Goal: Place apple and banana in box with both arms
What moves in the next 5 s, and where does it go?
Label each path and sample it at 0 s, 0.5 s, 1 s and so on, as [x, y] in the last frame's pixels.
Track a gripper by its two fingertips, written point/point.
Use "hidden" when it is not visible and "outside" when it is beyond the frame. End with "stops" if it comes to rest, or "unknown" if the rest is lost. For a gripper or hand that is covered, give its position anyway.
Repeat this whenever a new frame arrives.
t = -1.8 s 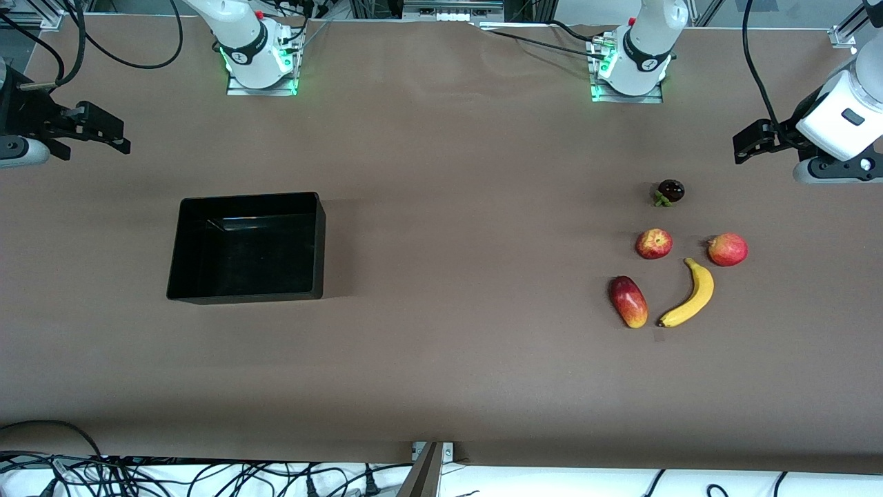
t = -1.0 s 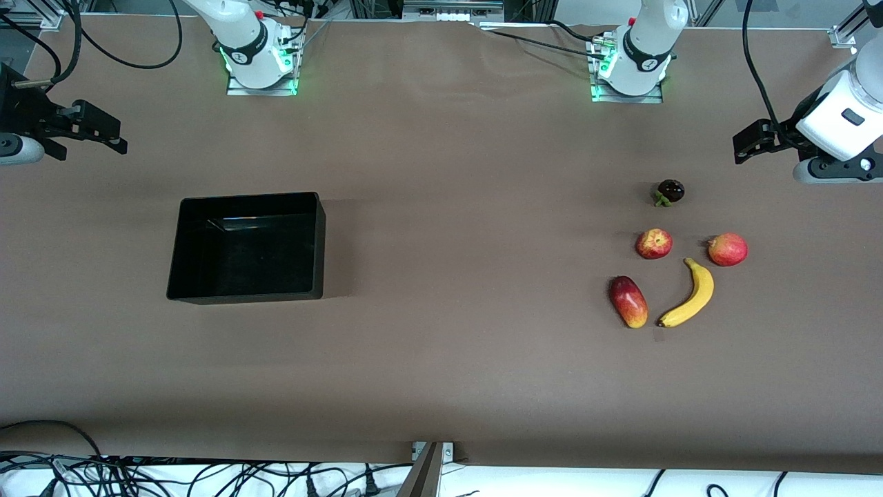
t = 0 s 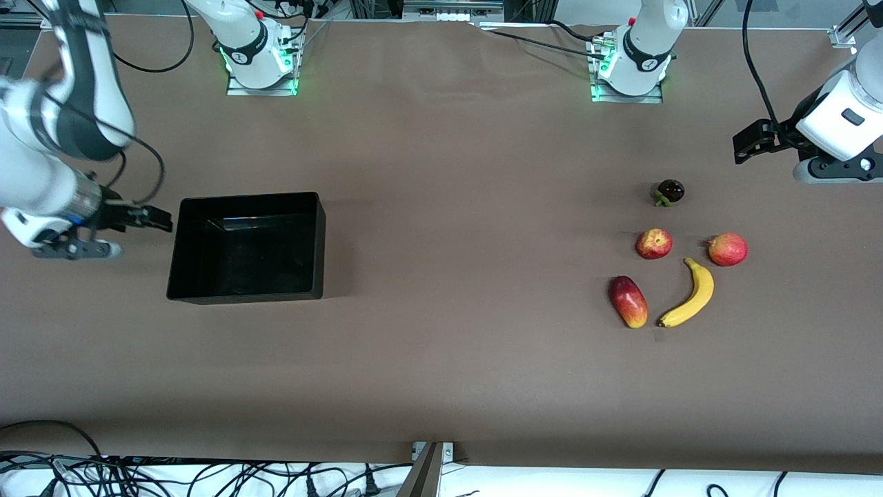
black box: [247, 248] [247, 248] [247, 249] [242, 257] [272, 260] [399, 242] [493, 238] [511, 253] [507, 260] stops
robot's left gripper: [739, 158]/[797, 157] [739, 158]/[797, 157] [739, 158]/[797, 157] [738, 158]/[797, 156] [738, 157]/[796, 155] [738, 156]/[796, 155] [738, 156]/[796, 155] [737, 155]/[796, 154] [730, 143]/[787, 141] [688, 215]/[735, 217] [656, 243]/[696, 246]
robot's right gripper: [117, 223]/[162, 223] [145, 234]/[184, 236] [163, 234]/[190, 236] [179, 235]/[180, 236] [191, 254]/[193, 253] [319, 236]/[320, 236] [423, 228]/[425, 228] [435, 239]/[437, 239] [434, 241]/[435, 241] [428, 244]/[446, 244] [362, 261]/[405, 261]

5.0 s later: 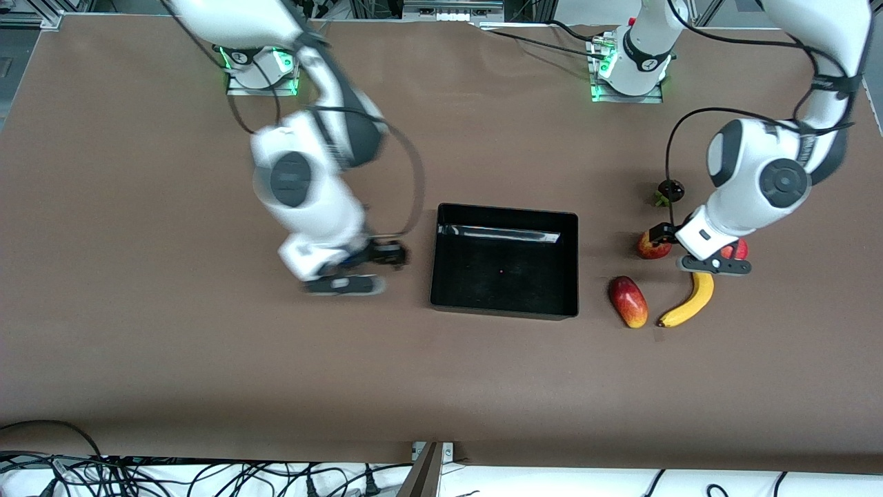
red-yellow apple: [655, 244] [655, 244] [655, 244] hidden hidden hidden hidden hidden [539, 244] stops
robot's left gripper: [655, 243]/[694, 247] [639, 241]/[675, 245] [639, 245]/[663, 248] [655, 240]/[683, 245] [572, 231]/[602, 235] [532, 244]/[558, 249] [518, 244]/[548, 251] [558, 231]/[598, 236] [654, 250]/[695, 268] [675, 288]/[702, 318] [675, 291]/[694, 315]
robot's right gripper: [352, 263]/[396, 263] [201, 247]/[250, 245] [131, 199]/[181, 196] [111, 180]/[166, 178] [105, 183]/[162, 179] [100, 185]/[158, 181] stops

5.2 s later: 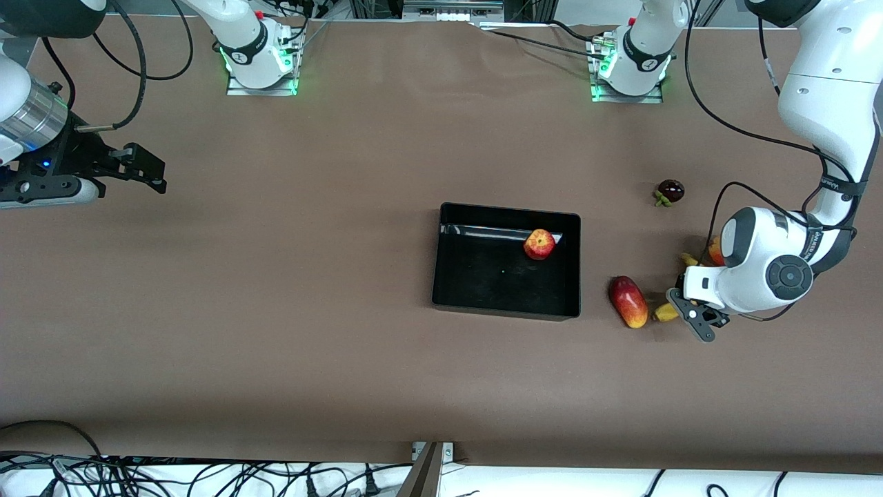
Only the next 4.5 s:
yellow banana: [693, 289] [695, 276] [625, 248] [561, 255] [497, 265] stops
robot's left gripper: [678, 297]/[688, 310] [684, 285]/[693, 296] [615, 257]/[628, 266] [522, 258]/[536, 264] [494, 270]/[507, 276] [489, 267]/[516, 280] [569, 229]/[614, 242] [687, 194]/[743, 200] [752, 171]/[809, 171] [738, 168]/[793, 169]

